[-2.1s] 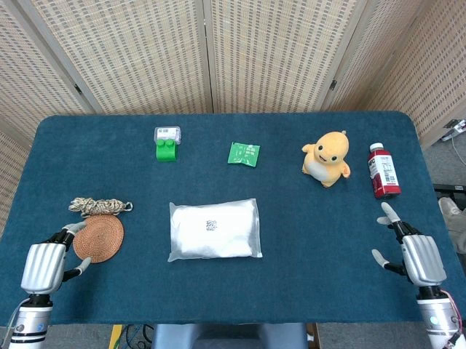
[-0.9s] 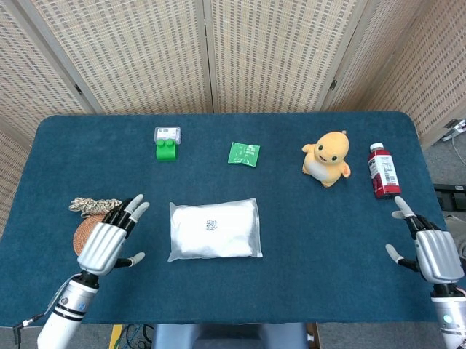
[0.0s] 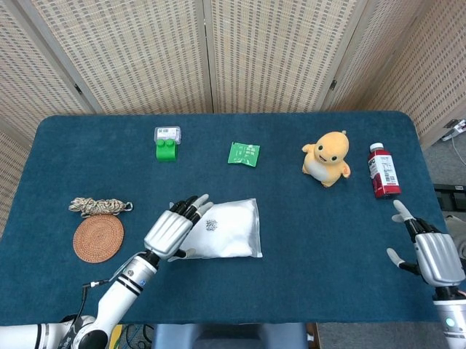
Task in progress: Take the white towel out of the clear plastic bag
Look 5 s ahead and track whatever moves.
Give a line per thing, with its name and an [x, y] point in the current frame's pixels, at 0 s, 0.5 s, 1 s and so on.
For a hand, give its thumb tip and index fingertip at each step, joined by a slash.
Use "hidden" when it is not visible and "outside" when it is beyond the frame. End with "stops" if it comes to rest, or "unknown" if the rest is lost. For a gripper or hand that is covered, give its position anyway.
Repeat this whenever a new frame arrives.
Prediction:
clear plastic bag: [215, 230] [215, 230] [215, 230] [215, 230] [215, 230] [221, 231] [228, 233] [231, 236] [238, 239] [243, 242] [248, 246]
white towel: [213, 230] [213, 230] [213, 230] [213, 230] [213, 230] [220, 231] [227, 232] [231, 235] [238, 238] [243, 241] [248, 246]
left robot hand: [194, 252]/[212, 204] [194, 254]/[216, 208] [200, 252]/[220, 209] [199, 250]/[215, 207] [197, 252]/[210, 209] [206, 252]/[218, 210] [213, 251]/[222, 218] [215, 256]/[224, 222] [218, 259]/[229, 226] [222, 263]/[232, 229] [225, 268]/[237, 233]
right robot hand: [388, 250]/[393, 218] [384, 250]/[388, 218] [382, 251]/[385, 219] [379, 252]/[383, 220] [377, 253]/[380, 222] [373, 253]/[376, 222] [368, 250]/[370, 218] [360, 240]/[359, 209] [341, 231]/[339, 210] [321, 230]/[318, 210] [299, 235]/[294, 214]

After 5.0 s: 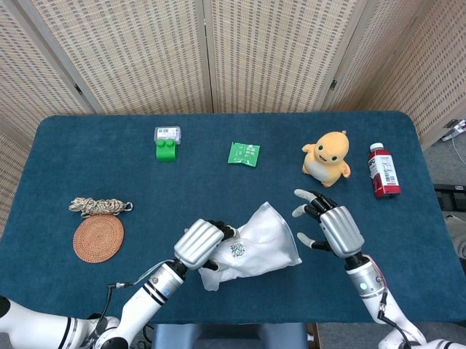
clear plastic bag: [248, 246] [252, 249] [253, 249] [251, 249] [250, 249] [244, 246] [238, 239] [247, 234] [251, 231] stops
white towel: [248, 246] [252, 248] [253, 248] [251, 248] [250, 248] [244, 245] [238, 238] [247, 233] [251, 230] stops
left robot hand: [225, 268]/[237, 233] [228, 271]/[239, 235] [229, 271]/[240, 235] [228, 271]/[239, 235] [226, 271]/[238, 234] [218, 265]/[229, 230] [205, 260]/[222, 211] [205, 260]/[219, 212] [205, 265]/[220, 237] [210, 272]/[225, 250] [216, 275]/[234, 256]
right robot hand: [299, 235]/[294, 214] [293, 238]/[285, 215] [293, 245]/[280, 214] [285, 246]/[272, 214] [283, 244]/[271, 217] [279, 237]/[271, 214] [268, 228]/[262, 207] [274, 221]/[267, 201] [284, 215]/[280, 198] [289, 216]/[285, 201] [289, 216]/[286, 201]

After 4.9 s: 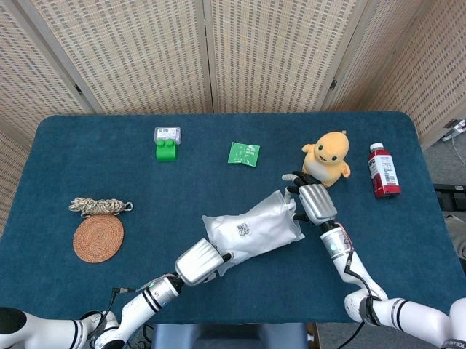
left robot hand: [216, 275]/[233, 256] [220, 274]/[239, 256] [223, 283]/[245, 265] [222, 275]/[237, 264] [224, 271]/[236, 262] [224, 270]/[234, 261] [224, 270]/[234, 260] [225, 270]/[236, 262] stops

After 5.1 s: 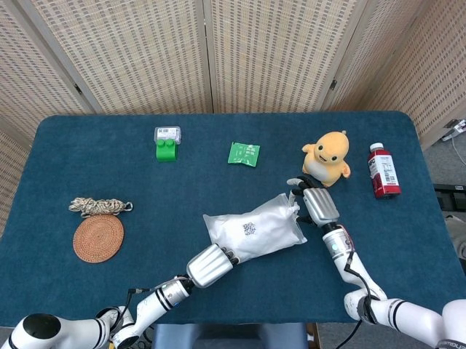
clear plastic bag: [256, 230] [256, 230] [249, 227] [238, 222] [220, 214] [205, 216] [192, 215] [185, 212] stops
white towel: [256, 230] [256, 230] [255, 225] [258, 217] [265, 208] [275, 207] [274, 205] [270, 206] [270, 209] [274, 210] [277, 211]
left robot hand: [227, 268]/[238, 261] [225, 268]/[236, 260] [214, 258]/[223, 250] [199, 248]/[207, 240] [176, 238]/[183, 228] [160, 233]/[167, 223] [148, 228]/[154, 218] [141, 225]/[146, 213] [144, 229]/[149, 214] [150, 236]/[153, 213] [143, 228]/[146, 197]
right robot hand: [293, 217]/[291, 204] [296, 215]/[293, 202] [299, 208]/[296, 195] [305, 201]/[302, 187] [312, 195]/[309, 180] [318, 191]/[315, 175] [312, 187]/[308, 172] [308, 187]/[305, 171] [305, 191]/[302, 162] [307, 194]/[306, 145] [319, 200]/[320, 148]

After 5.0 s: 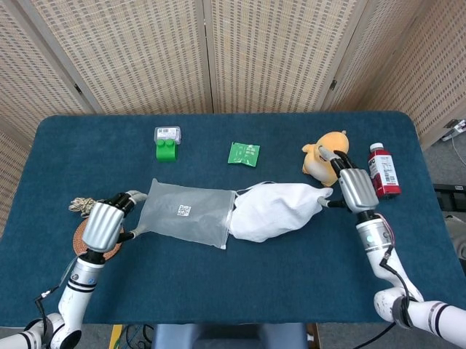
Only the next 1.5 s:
left robot hand: [143, 228]/[146, 197] [134, 222]/[134, 190] [117, 222]/[112, 189] [87, 230]/[81, 196]
right robot hand: [319, 200]/[320, 148] [326, 206]/[332, 155] [335, 207]/[342, 156] [345, 224]/[352, 172]

